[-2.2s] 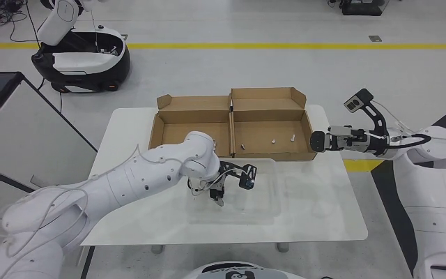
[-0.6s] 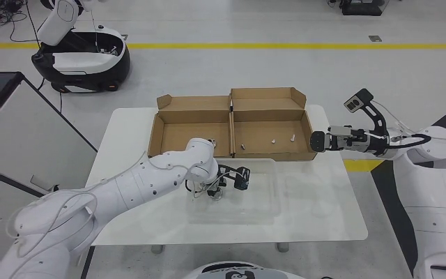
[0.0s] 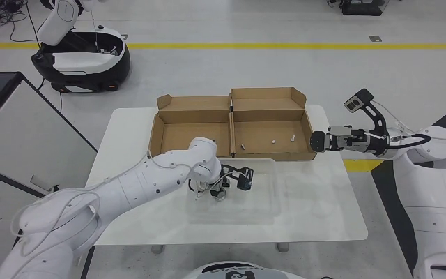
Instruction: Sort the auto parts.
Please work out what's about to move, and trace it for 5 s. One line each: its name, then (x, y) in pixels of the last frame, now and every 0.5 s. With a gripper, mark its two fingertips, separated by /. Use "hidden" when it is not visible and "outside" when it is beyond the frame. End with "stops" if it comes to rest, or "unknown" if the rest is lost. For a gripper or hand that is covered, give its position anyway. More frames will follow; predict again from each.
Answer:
silver metal ring: (220, 195) (220, 195) (220, 195) (223, 192) (225, 178) (224, 161) (216, 144) (190, 130) (175, 136) (171, 143) (146, 140)
robot's left gripper: (223, 184)/(220, 194) (222, 185)/(220, 195) (221, 185)/(219, 195) (222, 185)/(222, 186) (229, 181)/(229, 182) (231, 163)/(231, 164) (217, 139)/(217, 140) (189, 119)/(189, 119) (178, 120)/(178, 121) (183, 127)/(182, 128) (149, 117)/(148, 118)

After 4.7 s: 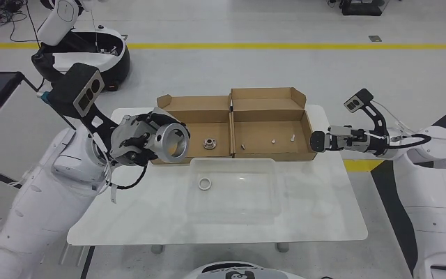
silver metal ring: (171, 143) (129, 138) (114, 127) (105, 119) (115, 123) (120, 124) (119, 123) (179, 126) (210, 117) (220, 115) (212, 124)
robot's left gripper: (183, 127)/(182, 128) (145, 119)/(144, 120) (181, 131)/(181, 132) (116, 96)/(115, 97) (167, 116)/(167, 118) (135, 106)/(134, 107) (135, 106)/(134, 107) (194, 114)/(193, 115) (227, 97)/(227, 97) (217, 113)/(217, 113) (205, 125)/(206, 125)

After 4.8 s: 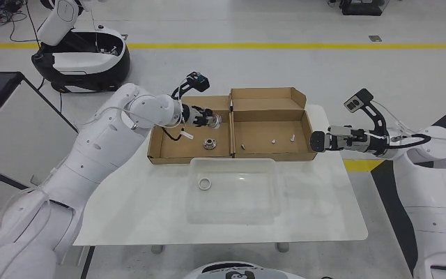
silver metal ring: (215, 121) (207, 128) (198, 135) (190, 142) (189, 142) (189, 142) hidden hidden hidden hidden hidden
robot's left gripper: (211, 120)/(212, 120) (198, 131)/(199, 131) (188, 138)/(188, 138) (186, 141)/(186, 141) (176, 122)/(198, 140) (205, 103)/(218, 129) (220, 136)/(223, 173) (219, 147)/(222, 186) (208, 158)/(216, 196) (212, 165)/(215, 206) (211, 178)/(212, 197)

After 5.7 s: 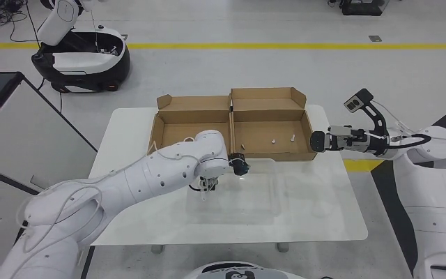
silver metal ring: (204, 184) (205, 184) (206, 183) (206, 183) (207, 182) hidden hidden hidden hidden hidden (213, 186)
robot's left gripper: (207, 176)/(209, 189) (206, 176)/(208, 189) (204, 174)/(207, 187) (202, 176)/(205, 189) (203, 175)/(205, 186) (204, 176)/(204, 177) (203, 177)/(203, 177) (206, 181)/(206, 181) (213, 186)/(213, 187) (211, 175)/(213, 196) (211, 167)/(214, 195)

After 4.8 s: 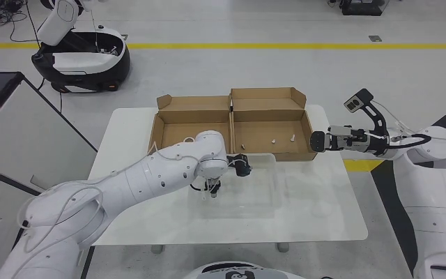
silver metal ring: (213, 186) (213, 187) (214, 187) (214, 188) (214, 188) (214, 188) (215, 186) (218, 179) (216, 174) (216, 158) (211, 141)
robot's left gripper: (210, 165)/(214, 199) (212, 172)/(214, 191) (212, 172)/(214, 188) (213, 176)/(214, 187) (212, 177)/(213, 185) (212, 178)/(213, 186) (213, 180)/(213, 180) (217, 171)/(217, 172) (215, 169)/(215, 170) (215, 155)/(215, 155) (210, 137)/(210, 137)

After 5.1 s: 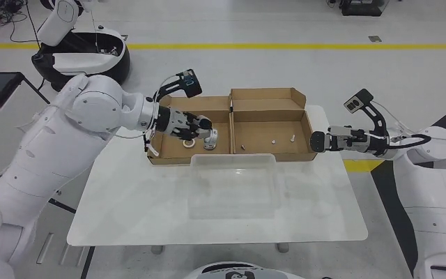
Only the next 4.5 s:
silver metal ring: (210, 138) (192, 140) (174, 140) (155, 140) (115, 127) (114, 122) (120, 122) (106, 118) (123, 124) (93, 115)
robot's left gripper: (210, 133)/(211, 133) (199, 134)/(199, 135) (165, 130)/(164, 131) (157, 129)/(157, 130) (135, 113)/(134, 114) (116, 102)/(115, 103) (153, 117)/(152, 118) (110, 98)/(108, 100) (149, 116)/(148, 117) (107, 99)/(105, 100)

